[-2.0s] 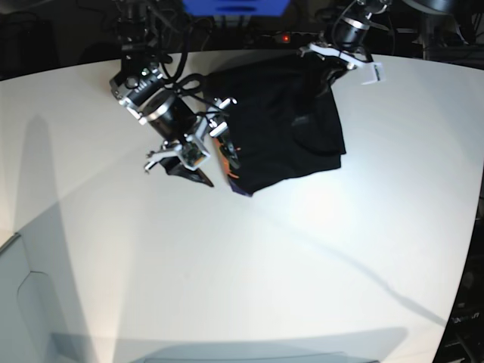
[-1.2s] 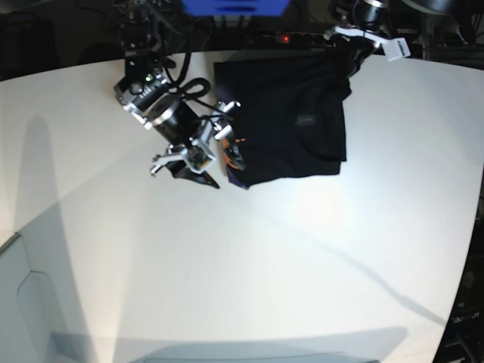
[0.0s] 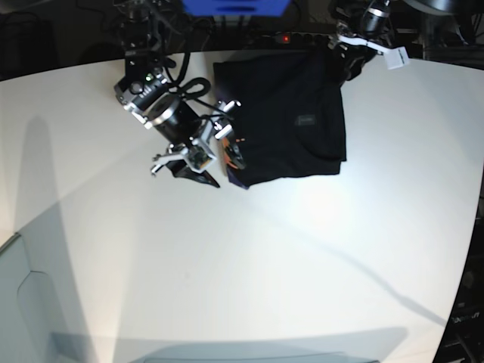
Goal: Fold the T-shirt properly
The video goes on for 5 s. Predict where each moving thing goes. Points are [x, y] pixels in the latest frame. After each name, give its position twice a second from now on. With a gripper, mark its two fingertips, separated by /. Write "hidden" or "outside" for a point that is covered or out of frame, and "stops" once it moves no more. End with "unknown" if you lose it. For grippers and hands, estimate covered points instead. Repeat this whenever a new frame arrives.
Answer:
folded black T-shirt: [283, 119] [284, 117] [294, 110] [300, 106] [300, 106] [300, 106] [300, 106] [292, 110] [259, 131] [206, 150] [192, 147]
robot's left gripper: [346, 75]/[335, 78] [347, 71]/[346, 71] [366, 68]/[365, 68] [391, 70]/[376, 77] [377, 102]/[358, 106] [369, 106]/[349, 108] [357, 108]/[339, 111] [342, 119]/[340, 119] [285, 165]/[282, 163] [212, 191]/[210, 188] [188, 187]/[187, 184]
robot's right gripper: [242, 165]/[220, 183] [242, 164]/[220, 182] [242, 164]/[220, 182] [241, 164]/[220, 182] [240, 169]/[219, 187] [244, 166]/[224, 185] [248, 165]/[228, 184] [247, 167]/[226, 186] [181, 195]/[158, 207] [116, 187]/[91, 193] [121, 172]/[96, 178]

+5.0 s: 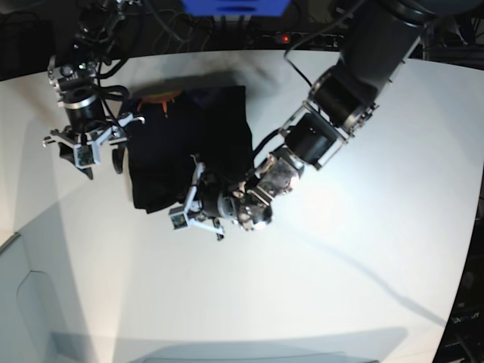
robot's left gripper: [188, 187]/[187, 184] [194, 215]/[185, 182] [203, 273]/[186, 235] [368, 253]/[336, 227] [467, 156]/[430, 148] [464, 138]/[428, 131] [464, 139]/[427, 132] [463, 138]/[427, 132] [460, 137]/[424, 130] [459, 134]/[423, 128] [449, 115]/[430, 110]
robot's right gripper: [121, 172]/[96, 178] [121, 163]/[96, 168] [142, 140]/[129, 145] [204, 109]/[192, 117] [217, 115]/[205, 121] [224, 123]/[213, 128] [187, 146]/[175, 152] [182, 127]/[170, 131] [137, 141]/[125, 143] [146, 122]/[135, 123] [105, 132]/[94, 133]

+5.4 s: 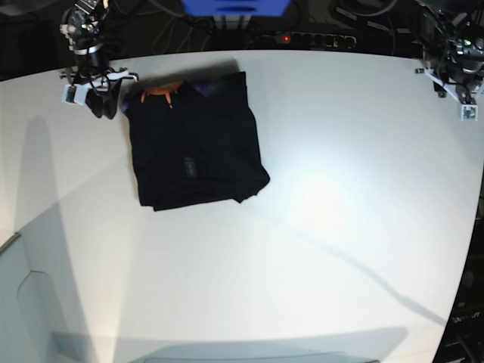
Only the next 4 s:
robot's left gripper: [455, 94]/[441, 93] [461, 89]/[446, 88] [461, 96]/[447, 96] [461, 98]/[447, 98] [434, 35]/[433, 35] [404, 8]/[403, 8] [337, 1]/[337, 1] [305, 19]/[305, 19] [298, 22]/[298, 22]
robot's right gripper: [112, 118]/[103, 117] [127, 109]/[117, 109] [134, 105]/[123, 105] [129, 103]/[119, 103] [82, 72]/[80, 72] [117, 10]/[116, 10] outside outside [164, 12]/[163, 12]

